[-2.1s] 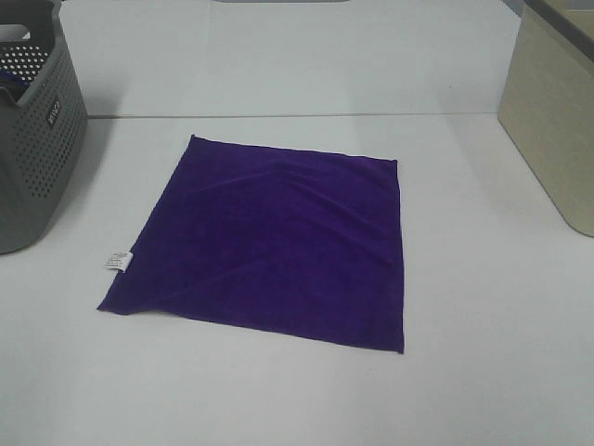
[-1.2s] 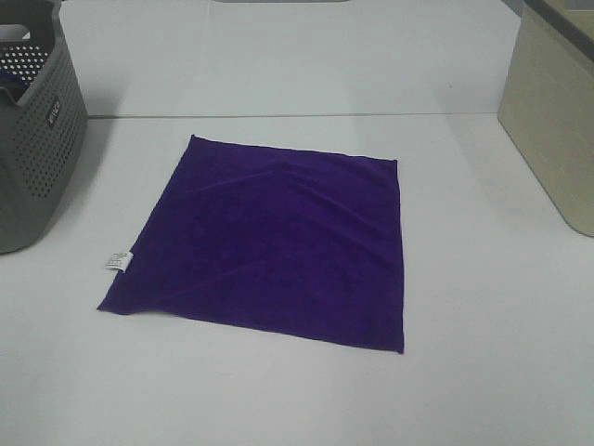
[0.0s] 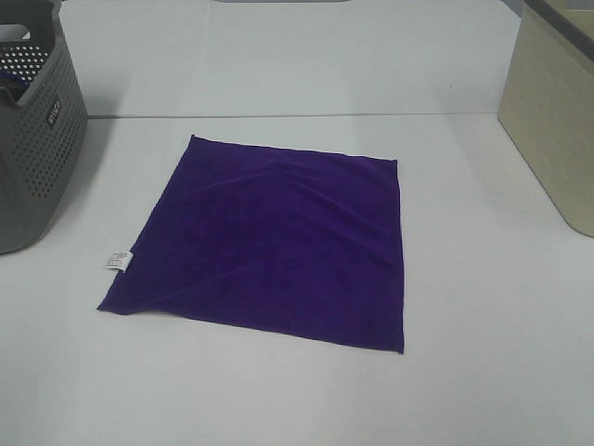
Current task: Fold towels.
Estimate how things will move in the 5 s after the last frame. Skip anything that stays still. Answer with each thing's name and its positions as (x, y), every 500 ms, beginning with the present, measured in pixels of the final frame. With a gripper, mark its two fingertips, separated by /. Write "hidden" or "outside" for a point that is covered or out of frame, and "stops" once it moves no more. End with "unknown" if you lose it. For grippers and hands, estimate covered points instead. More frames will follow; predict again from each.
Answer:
left gripper: outside outside outside outside outside outside (93, 238)/(17, 232) (133, 249)/(62, 254) (135, 269)/(68, 272) (140, 278)/(76, 283) (152, 270)/(89, 280)
right gripper: outside outside outside outside outside outside (516, 205)/(591, 251) (490, 239)/(569, 283) (438, 266)/(506, 309) (399, 283)/(460, 326) (385, 280)/(442, 328)

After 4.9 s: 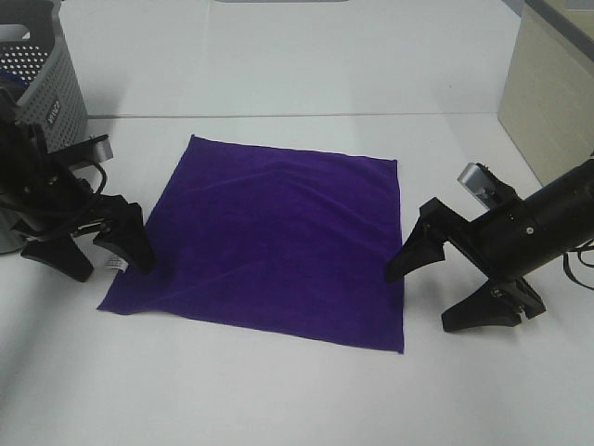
purple towel: (273, 243) (273, 243) (275, 241) (278, 234) (282, 213) (293, 186) (295, 177) (294, 178) (288, 182) stops
left gripper: (148, 270)/(85, 280) (175, 271)/(112, 285) (188, 292)/(149, 295) (174, 291)/(166, 293) (182, 242)/(175, 245) (208, 164)/(201, 167) (220, 163)/(213, 165) (221, 157)/(212, 159) (226, 155)/(191, 155) (211, 160)/(160, 162) (188, 168)/(139, 180)
right gripper: (388, 278)/(445, 327) (363, 292)/(416, 336) (356, 325)/(380, 341) (375, 315)/(383, 321) (385, 250)/(391, 254) (389, 156)/(394, 158) (376, 137)/(381, 139) (375, 140)/(381, 142) (369, 151)/(400, 148) (370, 152)/(426, 144) (379, 156)/(438, 151)

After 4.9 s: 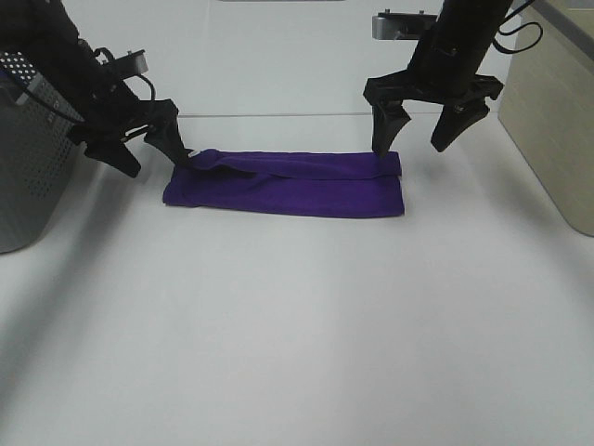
purple towel: (287, 183) (287, 183) (294, 183) (287, 180) (296, 177) (314, 177) (328, 180) stops
left gripper: (187, 167)/(135, 176) (196, 171)/(151, 189) (241, 176)/(191, 185) (213, 164)/(195, 167) (244, 150)/(237, 152) (297, 144)/(291, 146) (359, 158)/(351, 159) (344, 121)/(303, 118) (264, 88)/(208, 85) (220, 78)/(162, 75) (219, 80)/(161, 76)
right gripper: (380, 156)/(438, 151) (378, 155)/(437, 151) (368, 154)/(428, 154) (369, 155)/(428, 154) (374, 137)/(434, 135) (382, 98)/(445, 97) (386, 68)/(452, 69) (383, 58)/(449, 62) (340, 95)/(389, 95) (308, 151)/(339, 145) (324, 188)/(349, 181)

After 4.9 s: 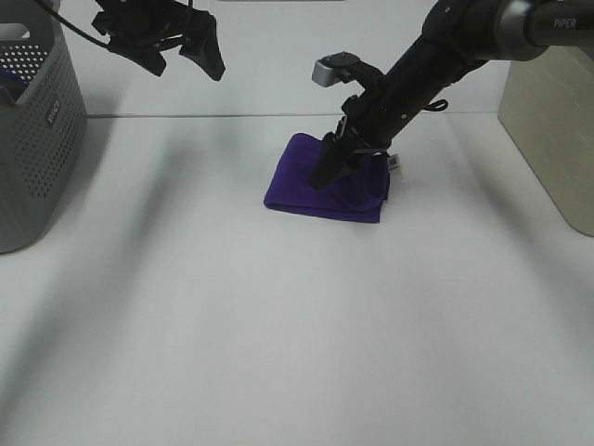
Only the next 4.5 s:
left gripper: (219, 79)/(161, 75) (219, 82)/(161, 77) (219, 88)/(162, 83) (205, 85)/(145, 75) outside outside outside outside outside outside
right gripper: (315, 186)/(336, 177) (349, 192)/(381, 193) (360, 183)/(386, 182) (385, 66)/(430, 56) outside outside outside outside outside outside

